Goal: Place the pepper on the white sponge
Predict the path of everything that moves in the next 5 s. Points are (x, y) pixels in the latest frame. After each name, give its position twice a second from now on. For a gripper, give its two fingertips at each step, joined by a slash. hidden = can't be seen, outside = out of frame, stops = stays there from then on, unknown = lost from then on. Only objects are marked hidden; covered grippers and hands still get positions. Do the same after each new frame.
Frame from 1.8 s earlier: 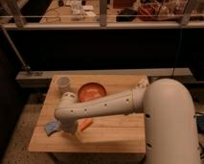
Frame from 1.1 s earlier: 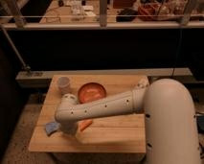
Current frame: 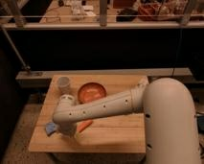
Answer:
robot's right gripper: (78, 142)/(59, 133) (79, 143)/(59, 134) (79, 143)/(59, 134) (79, 144)/(58, 135) (79, 144)/(58, 136) (79, 145)/(58, 137) (79, 145)/(58, 138) (80, 146)/(59, 138) (80, 146)/(60, 139) (79, 146)/(61, 140) (78, 146)/(64, 141)

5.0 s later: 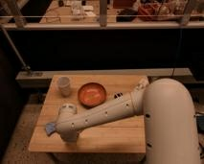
robot's right gripper: (78, 146)/(64, 141) (73, 143)/(70, 142) (72, 138)/(70, 137) (68, 137)/(65, 136) (65, 136)/(62, 135) (67, 136)/(62, 134) (64, 135)/(62, 134) (63, 134)/(61, 133) (63, 133)/(60, 132) (66, 133)/(57, 130) (68, 133)/(56, 129)

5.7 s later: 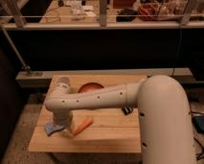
robot's right gripper: (74, 133)/(55, 127) (79, 133)/(58, 126) (82, 133)/(61, 126) (84, 135)/(63, 127) (85, 136)/(64, 128) (80, 134)/(67, 130) (74, 132)/(70, 130) (70, 128)/(68, 128) (75, 129)/(65, 127) (79, 130)/(63, 126) (78, 129)/(66, 125)

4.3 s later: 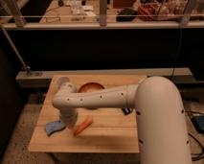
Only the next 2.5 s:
robot's right gripper: (79, 130)/(63, 126) (79, 130)/(64, 125) (80, 129)/(68, 126) (79, 128)/(66, 124) (79, 129)/(72, 127) (76, 126)/(69, 124)

